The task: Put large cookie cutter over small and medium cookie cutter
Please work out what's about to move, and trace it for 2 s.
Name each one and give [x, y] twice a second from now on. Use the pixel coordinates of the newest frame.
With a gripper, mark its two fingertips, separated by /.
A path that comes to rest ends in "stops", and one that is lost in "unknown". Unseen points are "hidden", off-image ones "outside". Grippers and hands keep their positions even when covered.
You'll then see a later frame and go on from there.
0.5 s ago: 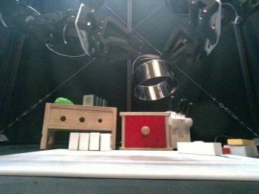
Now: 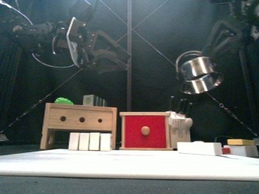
large metal cookie cutter: [199, 73] [252, 99] [255, 119] hidden hidden
left gripper: [129, 57]/[127, 67] [123, 64]/[120, 73] stops

